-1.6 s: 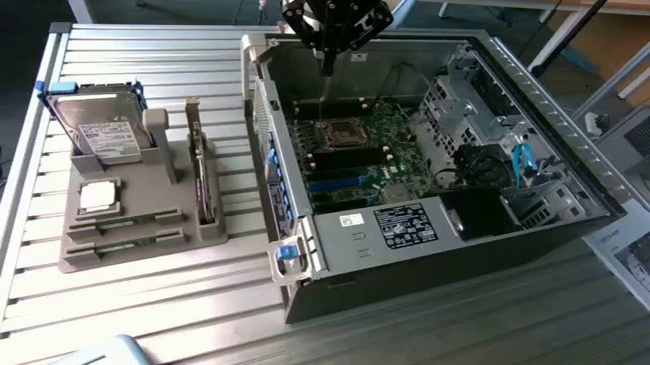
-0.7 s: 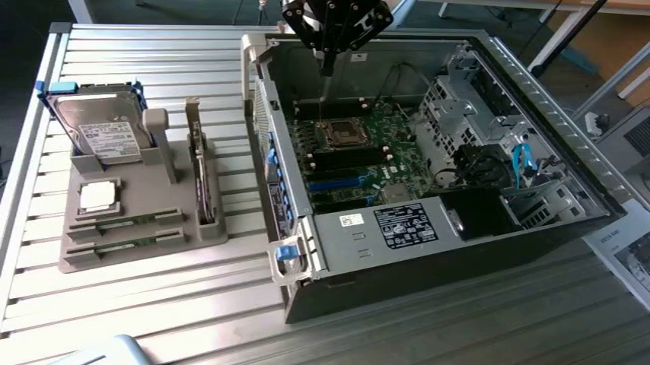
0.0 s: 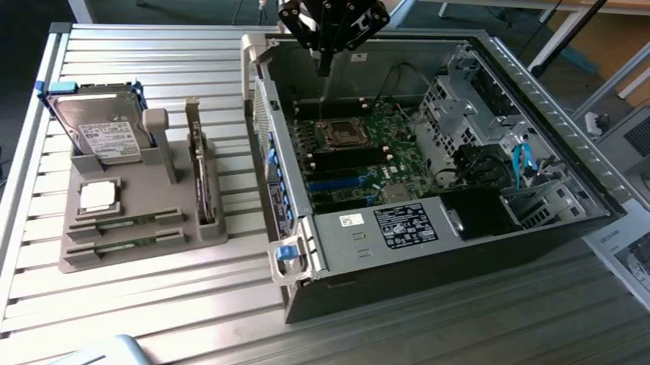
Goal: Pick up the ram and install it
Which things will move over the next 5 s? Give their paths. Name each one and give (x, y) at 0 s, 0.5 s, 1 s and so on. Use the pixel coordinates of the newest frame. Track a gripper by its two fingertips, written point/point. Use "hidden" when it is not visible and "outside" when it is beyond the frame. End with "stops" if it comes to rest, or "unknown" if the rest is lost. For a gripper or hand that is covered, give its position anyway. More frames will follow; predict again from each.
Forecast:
black robot gripper: (321, 75)/(326, 75) (313, 76)/(318, 76) (304, 76)/(309, 76) (293, 77)/(298, 77) (281, 77)/(286, 77) (267, 78)/(273, 78) (257, 78)/(264, 78) (248, 78)/(254, 78) (234, 79)/(240, 79) (219, 79)/(225, 79) (200, 80)/(206, 80)

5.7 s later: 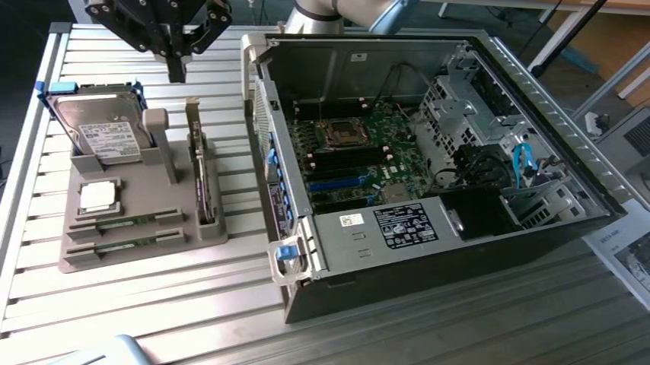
black robot gripper: (175, 81)/(181, 81) (164, 82)/(170, 82) (149, 83)/(155, 83) (131, 84)/(137, 84) (111, 85)/(117, 85) (109, 89)/(115, 89) (107, 92)/(113, 92) (106, 95)/(112, 95) (104, 102)/(111, 102) (103, 109)/(110, 109) (102, 117)/(109, 117)

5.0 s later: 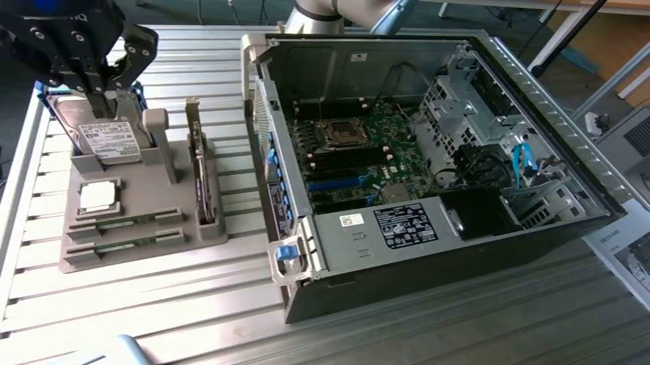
black robot gripper: (102, 117)/(109, 117) (101, 122)/(108, 121) (100, 127)/(107, 126) (99, 132)/(106, 131) (99, 137)/(106, 136) stops

